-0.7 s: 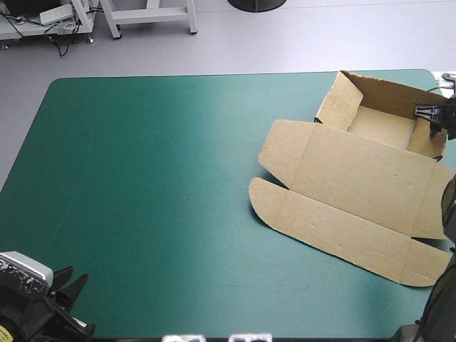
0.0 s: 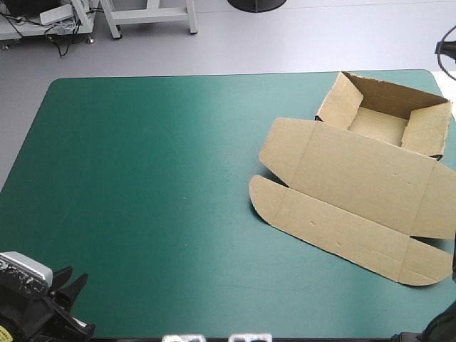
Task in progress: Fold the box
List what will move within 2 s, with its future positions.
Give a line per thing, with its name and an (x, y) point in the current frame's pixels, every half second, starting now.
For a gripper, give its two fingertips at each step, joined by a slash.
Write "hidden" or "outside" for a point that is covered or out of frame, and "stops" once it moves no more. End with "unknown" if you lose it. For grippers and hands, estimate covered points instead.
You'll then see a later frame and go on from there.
left gripper: (71, 267)/(87, 274) (75, 270)/(89, 276) (73, 288)/(80, 290) (76, 291)/(83, 293) (79, 293)/(85, 295)
right gripper: outside outside (427, 230)/(435, 230) (405, 253)/(412, 253) (388, 270)/(394, 270)

